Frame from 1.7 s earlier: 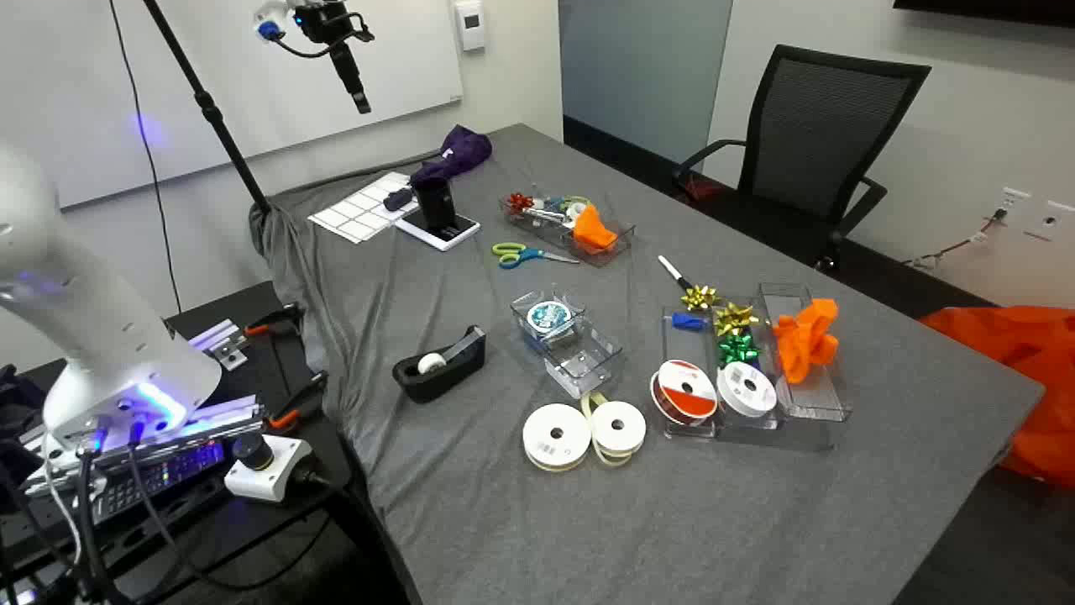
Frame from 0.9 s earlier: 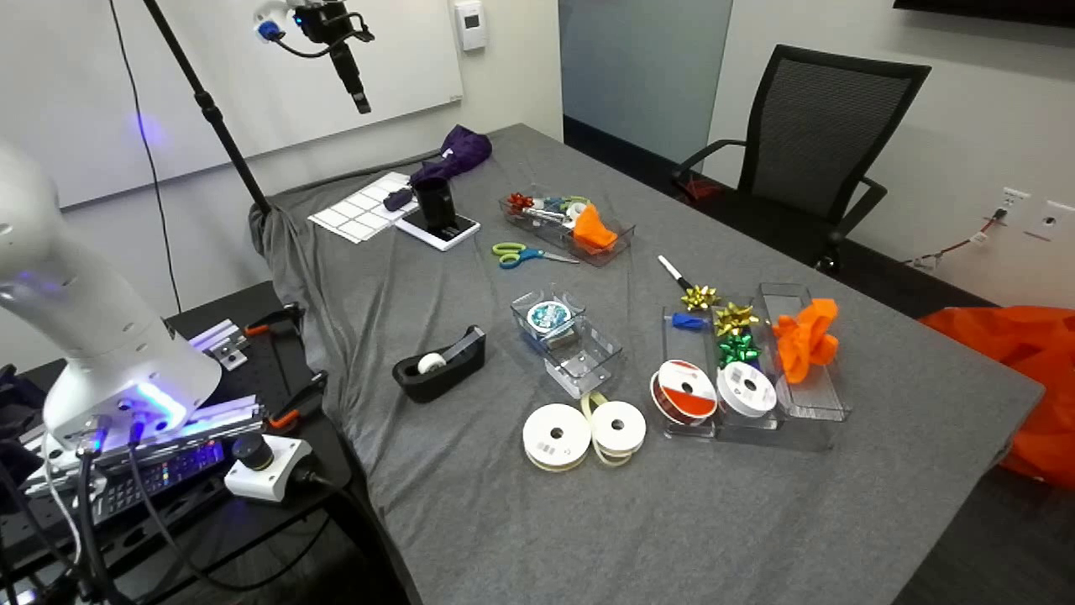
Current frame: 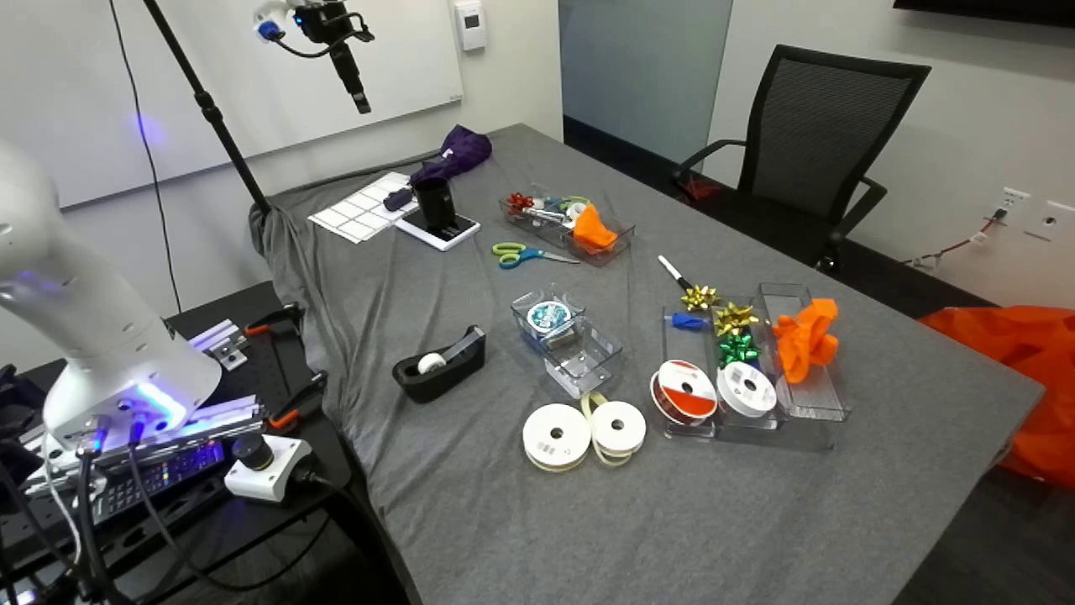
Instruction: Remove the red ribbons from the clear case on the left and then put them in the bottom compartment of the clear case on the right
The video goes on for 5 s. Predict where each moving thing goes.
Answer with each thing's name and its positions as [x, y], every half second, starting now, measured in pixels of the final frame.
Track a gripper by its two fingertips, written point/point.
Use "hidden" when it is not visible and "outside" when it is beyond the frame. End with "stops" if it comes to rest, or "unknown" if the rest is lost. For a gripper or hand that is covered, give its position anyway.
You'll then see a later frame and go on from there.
gripper: [368, 109]/[360, 92] [372, 104]/[367, 84] [407, 102]/[414, 75] [446, 109]/[462, 82] [481, 125]/[500, 100] [492, 130]/[512, 106] [501, 150]/[524, 127] [509, 180]/[533, 159] [514, 193]/[538, 174] [513, 201]/[537, 184] [519, 206]/[536, 193]

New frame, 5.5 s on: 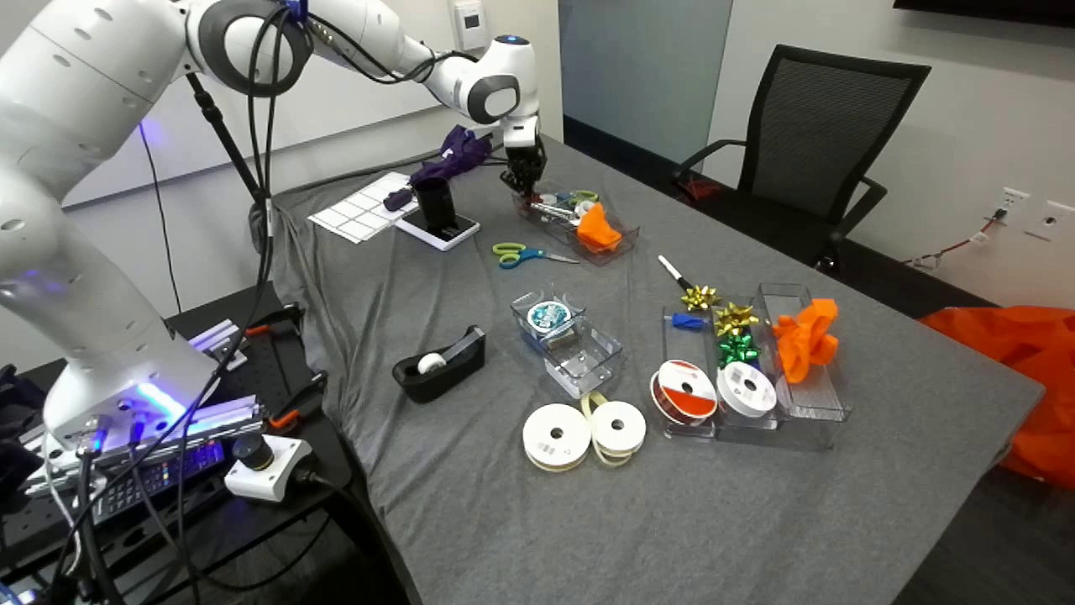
red ribbon bow: [527, 202] [531, 194] [532, 185] [535, 176] [551, 176] [566, 176] [574, 181] [610, 220] [635, 283] [640, 292] [650, 290]
gripper: [526, 202]/[530, 199] [529, 201]/[529, 201] [532, 191]/[532, 190] [531, 178]/[532, 178] [550, 175]/[551, 175] [564, 178]/[564, 178] [566, 180]/[566, 180] [606, 220]/[607, 219] [628, 288]/[628, 288] [633, 297]/[633, 297] [639, 291]/[640, 291]

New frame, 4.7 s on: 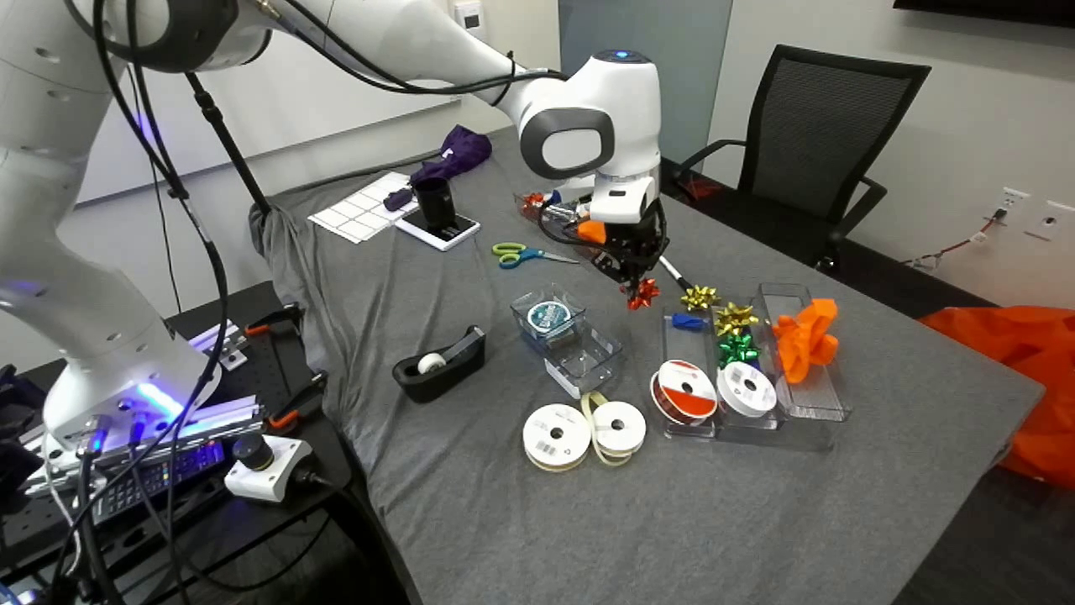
red ribbon bow: [642, 292] [658, 290] [679, 306] [687, 320] [684, 339] stops
gripper: [634, 295]/[634, 295] [647, 292]/[648, 292] [667, 306]/[667, 306] [676, 322]/[677, 322] [670, 325]/[697, 323] [660, 318]/[713, 312] [645, 299]/[694, 290] [631, 276]/[671, 259] [630, 278]/[669, 260] [612, 276]/[648, 259] [584, 255]/[612, 239]

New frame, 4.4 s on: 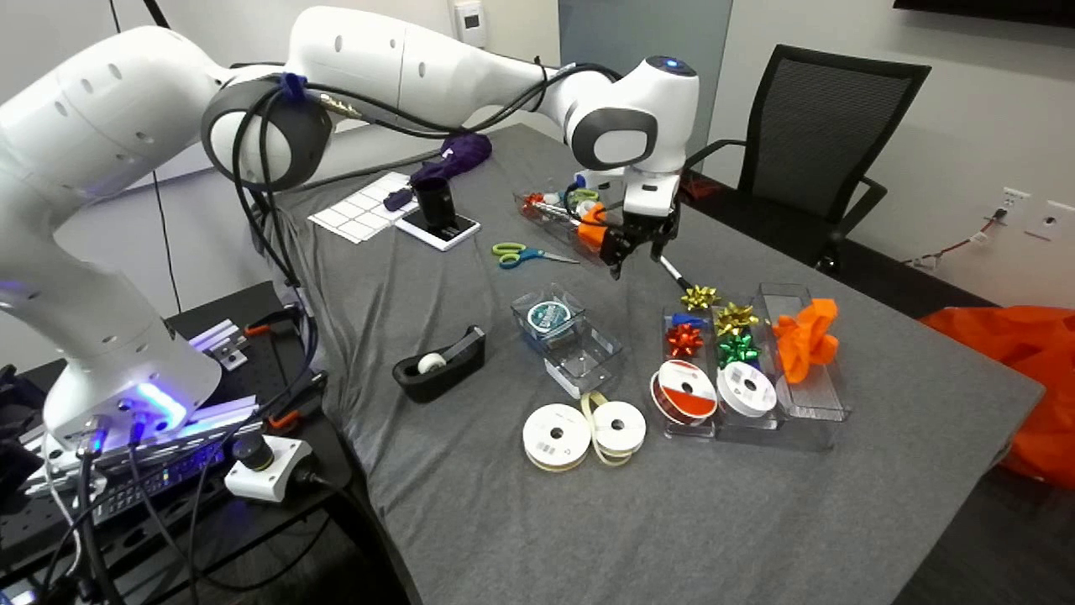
gripper: [618, 278]/[655, 261] [590, 259]/[620, 244] [561, 242]/[586, 226] [555, 236]/[574, 215] [556, 237]/[575, 215] [531, 214]/[552, 193] [515, 188]/[538, 167] [518, 187]/[546, 171] [523, 194]/[554, 183] stops

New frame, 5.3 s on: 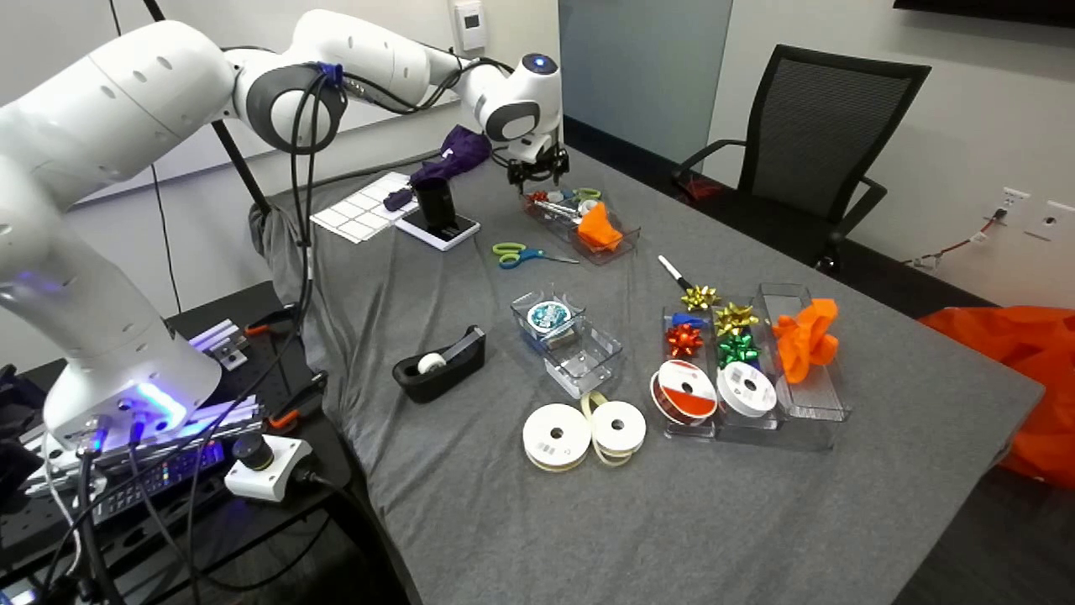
red ribbon bow: [537, 198] [537, 198] [537, 198] [538, 199] [539, 200] [538, 197] [537, 186] [546, 176] [567, 183] [560, 192] [570, 204]
gripper: [523, 192]/[555, 184] [526, 191]/[557, 183] [528, 194]/[559, 186] [530, 199]/[561, 192] [539, 203]/[555, 199] [545, 199]/[546, 198] [540, 182]/[541, 182] [550, 173]/[551, 173] [569, 181]/[570, 181] [562, 190]/[563, 189] [568, 202]/[569, 201]

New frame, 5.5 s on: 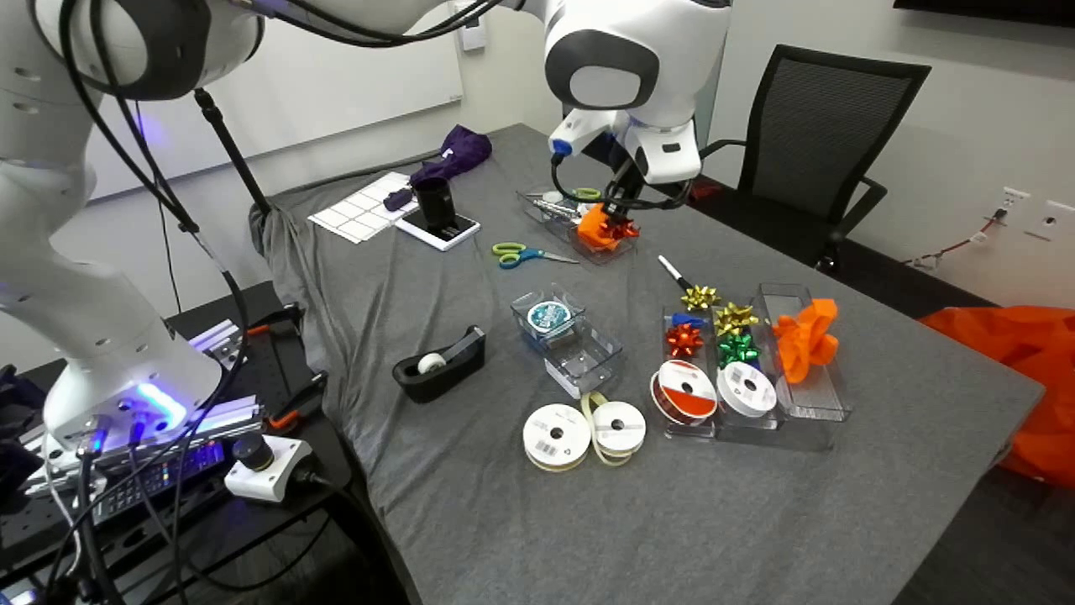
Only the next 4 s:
red ribbon bow: [621, 229] [659, 258] [677, 276] [682, 307] [684, 341] [687, 352] stops
gripper: [618, 227]/[618, 226] [671, 259]/[672, 258] [678, 266]/[679, 265] [681, 300]/[681, 299] [688, 334]/[689, 333] [684, 350]/[702, 334] [685, 354]/[721, 321] [696, 342]/[731, 303] [695, 338]/[729, 298]

